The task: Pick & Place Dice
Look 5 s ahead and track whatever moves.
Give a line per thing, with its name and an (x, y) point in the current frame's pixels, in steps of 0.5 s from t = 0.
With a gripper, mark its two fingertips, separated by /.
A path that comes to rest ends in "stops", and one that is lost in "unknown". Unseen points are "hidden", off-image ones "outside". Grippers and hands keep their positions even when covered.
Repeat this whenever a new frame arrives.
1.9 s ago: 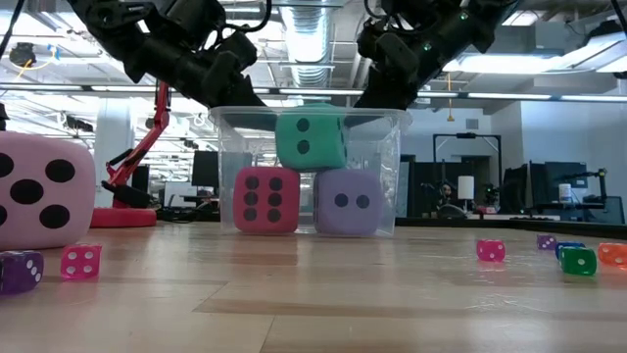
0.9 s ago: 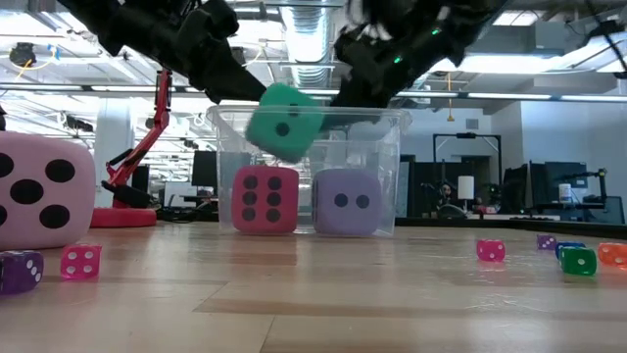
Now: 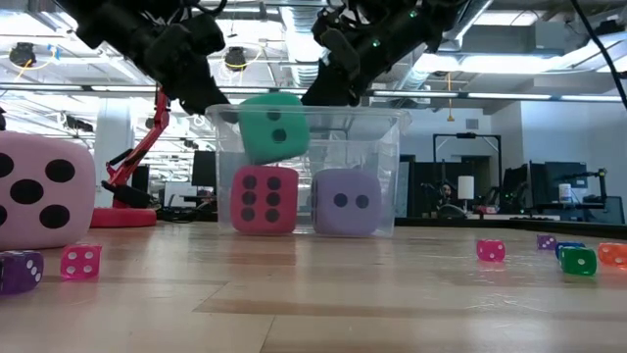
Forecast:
robot's left gripper: (241, 120)/(240, 116) (242, 118)/(242, 115) (244, 111)/(243, 107) (238, 118)/(237, 115) (238, 117)/(238, 114) (237, 116)/(237, 113) (228, 78)/(227, 72) (216, 62)/(213, 52) (214, 59)/(211, 48) (217, 62)/(215, 52) (217, 62)/(215, 53)
robot's right gripper: (292, 110)/(292, 110) (293, 112)/(293, 112) (294, 115)/(294, 115) (295, 116)/(295, 116) (299, 121)/(299, 121) (301, 122)/(301, 122) (323, 80)/(323, 80) (344, 68)/(344, 68) (370, 66)/(370, 66) (414, 57)/(414, 57) (448, 60)/(448, 60)

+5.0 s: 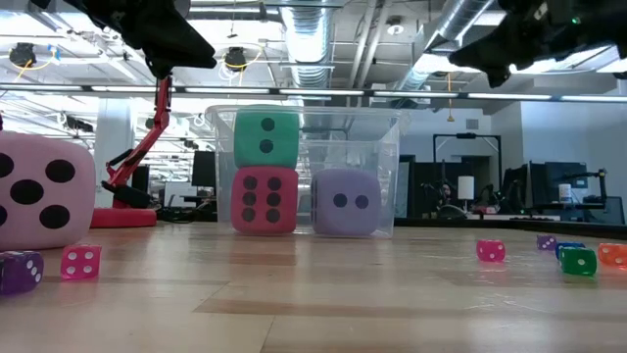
robot's left gripper: (217, 62)/(215, 53) (218, 61)/(216, 51) (248, 48)/(248, 41) (232, 70)/(232, 70) (107, 73)/(107, 73) (45, 80)/(45, 80) (43, 79)/(50, 72) (35, 86)/(59, 63) (34, 86)/(59, 63) (34, 86)/(60, 63) outside/(3, 116)
robot's right gripper: (448, 60)/(448, 60) (473, 59)/(473, 59) (488, 43)/(488, 43) (489, 44)/(489, 44) (489, 47)/(489, 47) stops

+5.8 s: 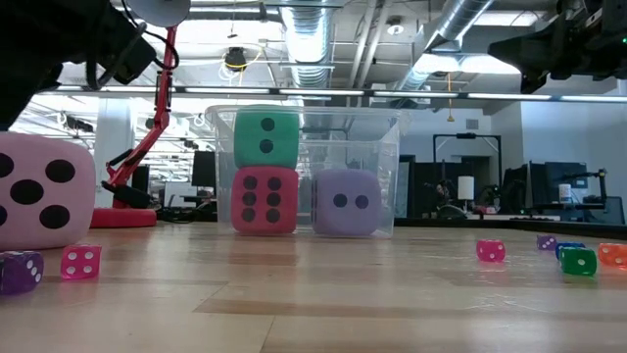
robot's left gripper: outside (1, 143)/(5, 130) outside/(17, 75) (65, 109)/(105, 70) (14, 144)/(40, 108) (44, 106)/(72, 50) (186, 11)/outside (206, 23)/outside (243, 31)/outside outside (278, 35)/outside

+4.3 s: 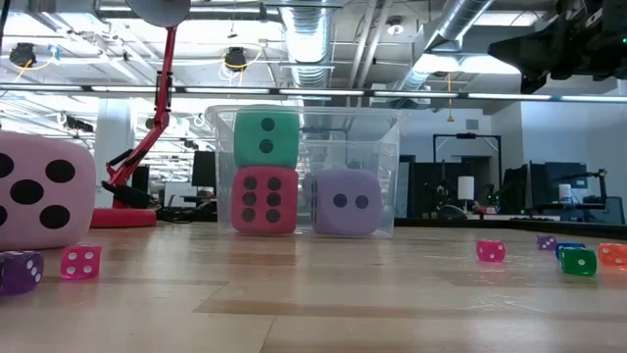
robot's left gripper: outside (292, 19)/outside (263, 47)/outside (270, 19)/outside (92, 86)/(137, 71) (55, 95)/(95, 87) (38, 92)/(77, 82) (13, 131)/(44, 127) (26, 140)/(53, 130) (17, 158)/(40, 150) (25, 164)/(50, 156)

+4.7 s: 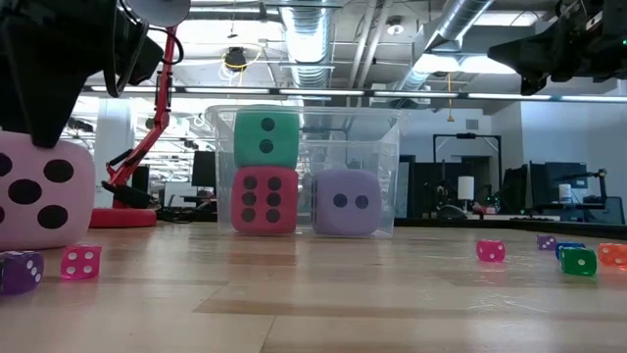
large light pink die: (34, 191) (39, 186) (44, 180) (62, 165) (132, 106) (231, 46) (294, 50) (335, 56) (341, 63) (347, 70) (350, 69)
robot's left gripper: (20, 158)/(44, 150) (7, 192)/(31, 183) (20, 185)/(50, 164) (25, 184)/(55, 166) (123, 124)/(158, 80) (247, 32)/outside (305, 50)/(322, 10) (325, 76)/(343, 50) (321, 97)/(336, 73) (338, 79)/(353, 50) (339, 78)/(353, 48)
robot's right gripper: (488, 55)/(488, 55) (488, 55)/(488, 55) (488, 54)/(488, 54) (488, 54)/(488, 54) (488, 54)/(488, 54) (488, 54)/(488, 54) (488, 54)/(488, 54) (488, 54)/(488, 54) (485, 50)/(485, 50) (486, 27)/(486, 27) (480, 32)/(480, 32)

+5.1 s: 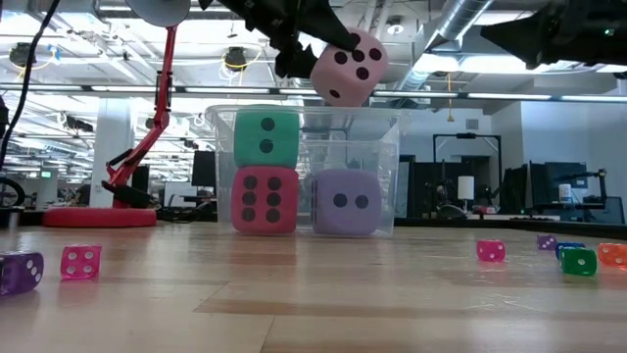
large light pink die: (349, 70) (347, 70) (348, 72) (345, 94) (344, 108) (343, 112) (341, 118) stops
robot's left gripper: (339, 78)/(353, 48) (338, 79)/(352, 48) (333, 85)/(349, 55) (340, 113)/(352, 95) (340, 111)/(353, 92) (341, 109)/(352, 87) (335, 123)/(347, 101) stops
robot's right gripper: (480, 33)/(480, 33) (480, 31)/(480, 31) (451, 48)/(451, 48) (418, 55)/(418, 55) (390, 60)/(390, 60) (370, 63)/(370, 63) (365, 52)/(365, 52) (360, 52)/(360, 52) (333, 70)/(333, 70) (332, 76)/(332, 76) (333, 69)/(333, 69)

